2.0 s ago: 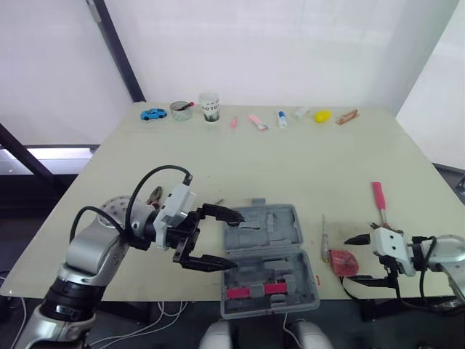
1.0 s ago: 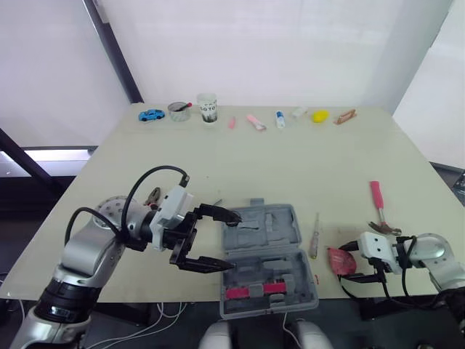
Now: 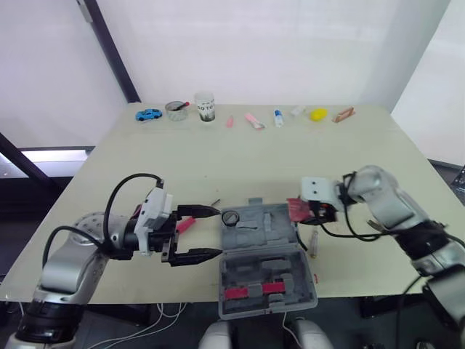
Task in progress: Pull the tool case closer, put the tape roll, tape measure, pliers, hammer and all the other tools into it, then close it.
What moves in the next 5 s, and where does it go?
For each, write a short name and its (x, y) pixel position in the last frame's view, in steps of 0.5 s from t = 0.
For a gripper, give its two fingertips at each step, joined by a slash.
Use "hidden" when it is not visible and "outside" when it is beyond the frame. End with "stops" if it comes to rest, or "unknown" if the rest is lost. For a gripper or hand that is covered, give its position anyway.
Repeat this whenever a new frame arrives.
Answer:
pink tape measure: (299, 209) (290, 217) (280, 217) (279, 212) (277, 212) (275, 212) (275, 217) (275, 214) (276, 214) stops
left gripper: (221, 212)/(223, 252) (197, 212)/(206, 245) (198, 210)/(207, 243) (200, 214)/(209, 248) (198, 214)/(208, 248) (195, 210)/(205, 243) (193, 208)/(203, 241) (166, 209)/(186, 229) (114, 241)/(143, 249) (129, 227)/(150, 233) (144, 214)/(156, 218)
right gripper: (296, 203)/(299, 222) (286, 210)/(289, 228) (277, 211)/(279, 228) (283, 200)/(283, 222) (290, 196)/(285, 218) (278, 202)/(273, 214) (275, 209)/(270, 217) (288, 203)/(280, 213) (393, 243)/(365, 255) (363, 223)/(345, 246) (333, 204)/(324, 236)

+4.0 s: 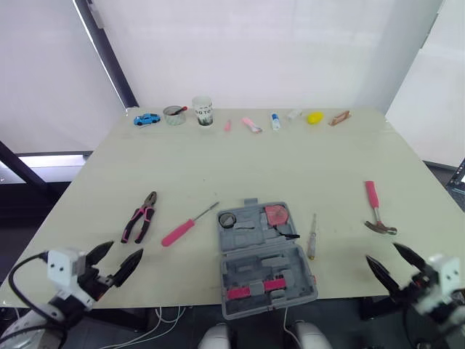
pink and black pliers: (141, 217) (142, 217) (143, 216) (143, 216) (143, 217) (177, 213) (229, 204) (252, 198) (253, 200) (253, 202) (252, 207)
left gripper: (114, 241)/(143, 249) (129, 227)/(150, 233) (144, 214)/(156, 218) (149, 207)/(157, 211) (149, 208)/(157, 213) (184, 206)/(189, 215) (236, 196)/(236, 212) (261, 190)/(258, 207) (262, 194)/(259, 210) (262, 196)/(259, 212) (261, 195)/(259, 215)
right gripper: (393, 243)/(365, 255) (363, 223)/(345, 246) (333, 204)/(324, 236) (314, 196)/(311, 232) (305, 192)/(303, 230) (294, 192)/(292, 227) (279, 192)/(276, 225) (266, 195)/(263, 226) (264, 196)/(262, 217) (264, 198)/(262, 209) (262, 202)/(262, 212)

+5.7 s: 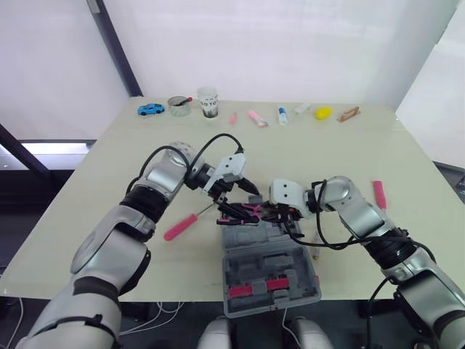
pink and black pliers: (251, 213) (254, 215) (258, 220) (258, 226) (254, 233) (253, 235) stops
left gripper: (259, 193)/(258, 220) (237, 195)/(236, 226) (195, 202)/(192, 235) (168, 205)/(164, 240) (173, 202)/(170, 236) (176, 204)/(174, 237) (178, 208)/(176, 241) (179, 212)/(179, 244) (178, 216)/(181, 245) (164, 220)/(176, 244) (130, 241)/(152, 257)
right gripper: (260, 206)/(261, 217) (263, 208)/(264, 219) (267, 213)/(268, 223) (268, 220)/(269, 228) (264, 223)/(265, 237) (263, 220)/(263, 242) (258, 222)/(258, 235) (253, 225)/(253, 229) (260, 227)/(260, 231) (306, 221)/(305, 225) (395, 247)/(376, 251)

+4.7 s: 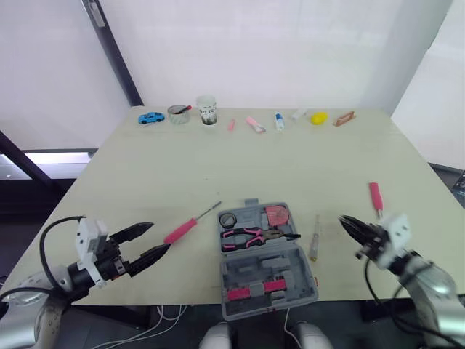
pink tape measure: (277, 215) (275, 215) (275, 216) (275, 216) (275, 216) (275, 216) (275, 216) (284, 216) (294, 215) (295, 212) (293, 208)
pink and black pliers: (252, 238) (251, 238) (250, 239) (250, 239) (250, 239) (250, 239) (250, 239) (257, 236) (265, 233) (266, 228) (264, 224)
grey tool case: (264, 261) (264, 261) (263, 263) (263, 263) (263, 263) (263, 263) (262, 262) (267, 259) (274, 255) (274, 250) (273, 245)
left gripper: (154, 223)/(171, 244) (109, 256)/(135, 268) (141, 260)/(161, 281) (182, 261)/(189, 269) (206, 261)/(206, 263) (214, 259)/(214, 262) (220, 256)/(220, 260) (229, 251)/(228, 255) (238, 245)/(237, 248) (240, 240)/(238, 242) (239, 235)/(238, 237)
right gripper: (342, 215)/(339, 219) (441, 276)/(408, 278) (407, 264)/(381, 278) (344, 244)/(336, 250) (307, 238)/(307, 241) (297, 241)/(297, 243) (293, 243)/(293, 245) (299, 244)/(298, 246) (307, 245)/(306, 247) (307, 241)/(307, 243) (305, 237)/(305, 239)

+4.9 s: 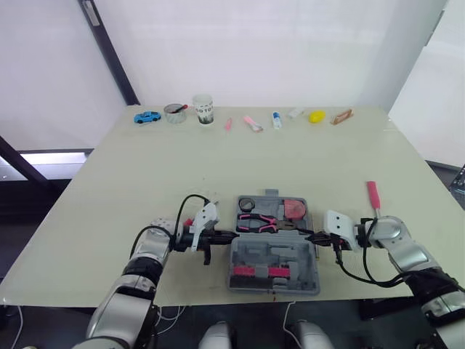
pink tape measure: (294, 209) (290, 207) (287, 205) stops
left gripper: (240, 235)/(238, 237) (236, 234)/(235, 237) (236, 234)/(234, 236) (236, 234)/(234, 236) (235, 234)/(233, 236) (235, 233)/(233, 236) (235, 233)/(233, 235) (235, 233)/(233, 235) (232, 232)/(231, 234) (206, 228)/(206, 231) (149, 241)/(161, 248)
right gripper: (306, 237)/(305, 239) (302, 234)/(302, 237) (301, 231)/(301, 233) (300, 229)/(300, 232) (299, 230)/(299, 232) (299, 230)/(299, 233) (299, 230)/(299, 233) (299, 229)/(299, 231) (300, 225)/(300, 228) (327, 226)/(327, 228) (395, 252)/(375, 257)

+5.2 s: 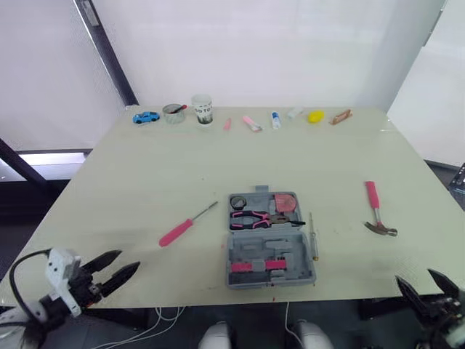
clear tester screwdriver: (314, 238) (314, 238) (314, 238) (313, 238) (314, 237) (325, 235) (337, 251) (325, 254) (323, 253) stops
left gripper: (122, 251)/(140, 262) (141, 235)/(158, 252) (180, 217)/(190, 245) (214, 214)/(216, 250) (222, 215)/(221, 253) (227, 213)/(225, 253) (233, 217)/(229, 261) (232, 225)/(227, 269) (232, 224)/(226, 268) (226, 225)/(219, 270) (221, 228)/(217, 275)
right gripper: (428, 269)/(395, 276) (412, 252)/(381, 261) (365, 223)/(346, 236) (337, 221)/(312, 231) (328, 227)/(309, 235) (328, 235)/(323, 238) (345, 248)/(336, 251) (357, 244)/(331, 247) (349, 213)/(337, 241) (319, 237)/(341, 268) (317, 248)/(338, 266)

